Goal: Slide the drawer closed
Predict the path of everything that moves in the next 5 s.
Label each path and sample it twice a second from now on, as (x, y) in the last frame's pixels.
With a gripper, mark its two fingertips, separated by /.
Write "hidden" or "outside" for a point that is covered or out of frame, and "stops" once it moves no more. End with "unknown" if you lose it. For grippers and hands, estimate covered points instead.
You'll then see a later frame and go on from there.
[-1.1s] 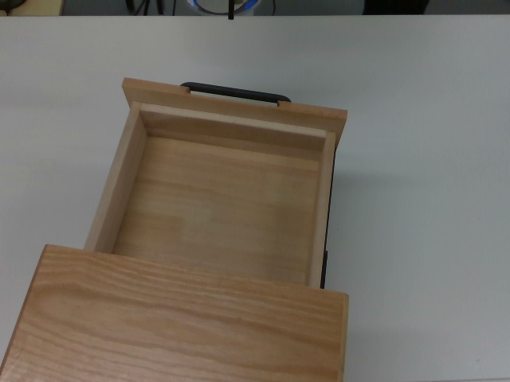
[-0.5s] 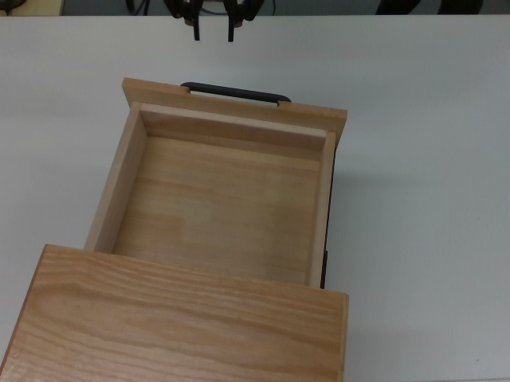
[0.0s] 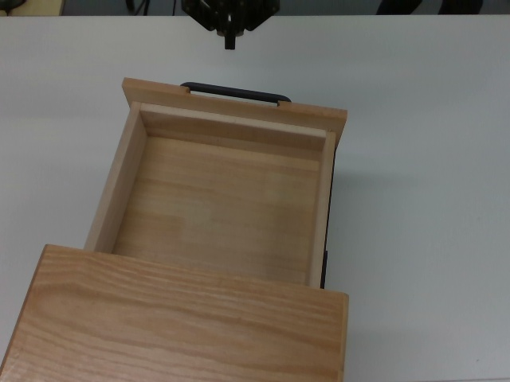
wooden drawer with black handle: (222, 197) (222, 197) (215, 224) (206, 268) (195, 319) (187, 357) (183, 375) stops
gripper: (229, 50)/(229, 50) (237, 100)/(237, 100) (223, 125)/(223, 125) (219, 165)/(220, 165) (217, 212)/(218, 212) (207, 245)/(207, 245) (198, 254)/(199, 254) (182, 238)/(183, 238) (189, 172)/(190, 172) (193, 93)/(207, 96) (180, 52)/(221, 56)

